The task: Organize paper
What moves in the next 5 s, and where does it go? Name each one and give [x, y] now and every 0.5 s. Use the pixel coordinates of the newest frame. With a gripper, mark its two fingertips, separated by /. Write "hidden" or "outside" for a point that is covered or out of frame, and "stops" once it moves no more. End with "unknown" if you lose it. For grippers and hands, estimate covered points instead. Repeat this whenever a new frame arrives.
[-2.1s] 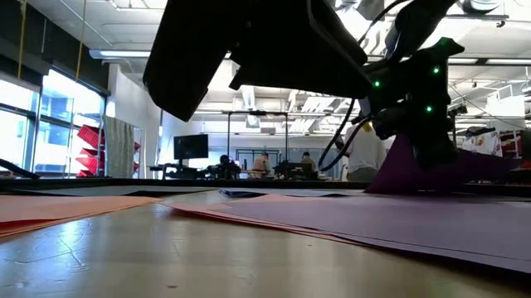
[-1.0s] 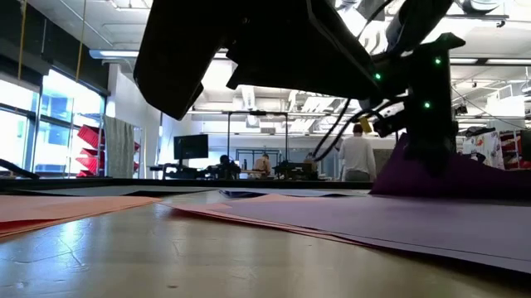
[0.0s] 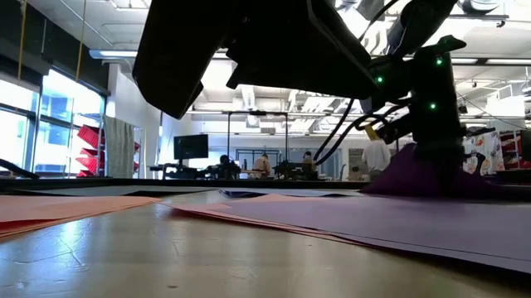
purple paper sheet: [431, 180] [433, 186] [435, 193] [436, 195] [436, 195] [436, 195] [436, 195] hidden hidden [436, 195] [436, 195]
purple paper sheet: [407, 219] [407, 219] [407, 219] [405, 219] [402, 220] [397, 218] [375, 217] [380, 199] [385, 194] [383, 204] [352, 208]
purple paper sheet: [415, 225] [415, 225] [415, 225] [418, 228] [423, 232] [421, 233] [406, 238] [403, 227] [406, 224] [410, 234] [394, 230]
pink paper stack: [315, 216] [315, 216] [315, 216] [318, 216] [321, 217] [311, 217] [296, 217] [305, 218] [307, 218] [306, 218] [264, 216]
robot's left gripper: [366, 64]/[371, 87] [366, 64]/[371, 87] [337, 84]/[339, 109] [352, 167]/[352, 183] [356, 249]/[347, 262] [316, 207]/[302, 223] [331, 180]/[318, 199] [335, 228]/[321, 248] [334, 230]/[321, 250] [335, 230]/[321, 250] [334, 210]/[320, 229]
robot's right gripper: [449, 187]/[449, 181] [468, 181]/[461, 173] [470, 177]/[446, 178] outside/[493, 173] outside/[463, 238] outside outside/[521, 191] [443, 233]/[392, 197] [450, 207]/[409, 189] [455, 199]/[408, 184] [406, 203]/[399, 200]

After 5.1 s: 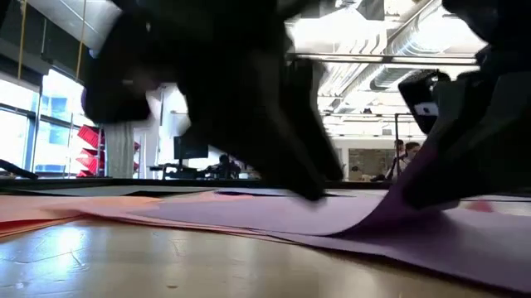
purple paper sheet: [344, 209] [397, 173] [441, 144] [434, 155] [430, 163] [428, 162] [420, 154] [403, 116] [386, 79] [412, 117] [438, 155]
robot's left gripper: [337, 180]/[321, 197] [359, 155]/[350, 178] [353, 154]/[351, 172] [371, 149]/[371, 149] [373, 157]/[373, 157] [398, 143]/[398, 143] [367, 8]/[368, 8] outside [230, 0]/[230, 2] [239, 17]/[239, 19] [239, 20]/[239, 21]
robot's right gripper: [405, 197]/[403, 196] [432, 102]/[432, 102] [473, 59]/[473, 59] [524, 70]/[524, 70] outside/[513, 93] [442, 145]/[419, 135] [469, 102]/[469, 102] outside [378, 24]/[378, 24] [393, 69]/[393, 69] [447, 148]/[447, 148]

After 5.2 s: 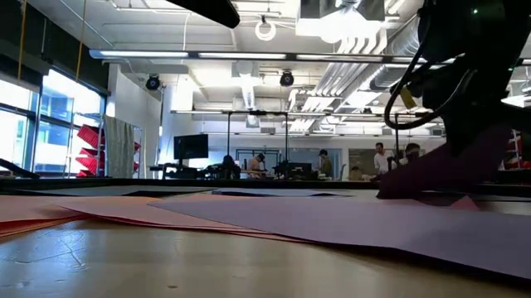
purple paper sheet: [448, 170] [448, 193] [444, 192] [446, 190] [445, 191] [445, 192] [444, 192] [446, 192] [446, 192] [446, 191] [445, 188]
robot's right gripper: [454, 155]/[454, 155] [457, 160]/[457, 160] [473, 177]/[473, 177] [465, 183]/[465, 183] [478, 190]/[478, 190] [467, 184]/[467, 184] [467, 183]/[467, 183] [463, 181]/[463, 181] [476, 185]/[472, 183] [484, 189]/[466, 182] [483, 177]/[452, 165]

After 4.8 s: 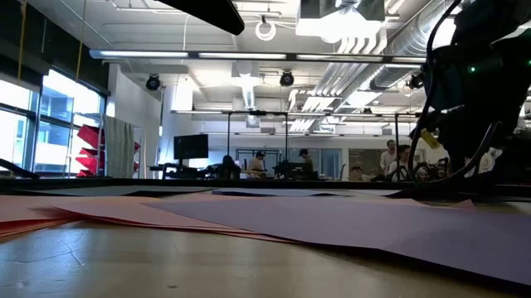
purple paper sheet: [446, 190] [444, 184] [442, 189] [440, 194] [440, 195] stops
robot's left gripper: [244, 28]/[244, 30] [245, 28]/[245, 29] [245, 28]/[245, 30] [247, 30]/[248, 31] [222, 62]/[223, 64] [223, 64]/[224, 65] [208, 76]/[209, 77] [197, 167]/[197, 167] [197, 192]/[197, 192] [201, 194]/[201, 194] [199, 190]/[199, 190]
robot's right gripper: [487, 186]/[460, 176] [481, 166]/[448, 156] [497, 177]/[465, 167] [428, 160]/[422, 154] [417, 178]/[419, 178] [412, 192]/[412, 192] [362, 166]/[362, 166] [350, 193]/[350, 193] [349, 197]/[349, 197] [347, 200]/[347, 200] [343, 197]/[343, 197]

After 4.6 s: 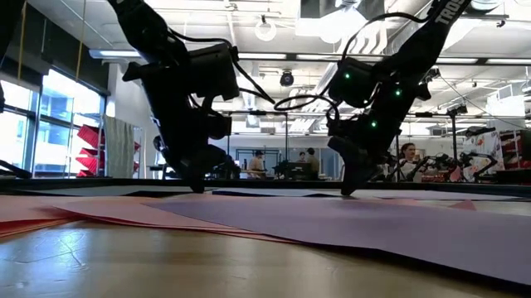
dark blue paper stack: [280, 193] [280, 193] [279, 193] [277, 193] [275, 193] [275, 193] [276, 193] [280, 193] [290, 194] stops
robot's left gripper: [202, 195]/[202, 195] [199, 185]/[199, 185] [200, 190]/[200, 190] [202, 196]/[202, 196] [201, 196]/[201, 196] [196, 148]/[196, 148] [196, 109]/[196, 109] [185, 113]/[185, 113] [185, 113]/[185, 113] [132, 166]/[132, 166] [144, 190]/[144, 190]
robot's right gripper: [346, 200]/[346, 200] [344, 195]/[344, 195] [340, 195]/[340, 195] [334, 196]/[334, 196] [339, 199]/[339, 199] [321, 168]/[321, 168] [281, 188]/[281, 188] [294, 205]/[294, 205] [296, 201]/[296, 201] [302, 132]/[302, 132] [301, 120]/[301, 120]

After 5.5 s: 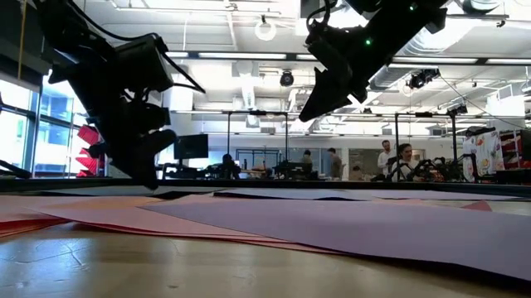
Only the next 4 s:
dark gray paper stack: [129, 191] [131, 191] [132, 191] [129, 191] [127, 191] [126, 191] [121, 191] stops
robot's left gripper: [156, 186]/[156, 186] [153, 188]/[153, 188] [158, 194]/[158, 194] [150, 184]/[150, 184] [146, 194]/[146, 194] [141, 198]/[141, 198] [131, 197]/[131, 197] [130, 190]/[130, 190] [134, 187]/[134, 187]
robot's right gripper: [301, 120]/[301, 120] [305, 124]/[305, 124] [305, 124]/[305, 124] [307, 126]/[307, 126] [313, 195]/[313, 195] [315, 200]/[315, 200] [317, 200]/[317, 200] [311, 185]/[311, 185] [310, 186]/[310, 186]

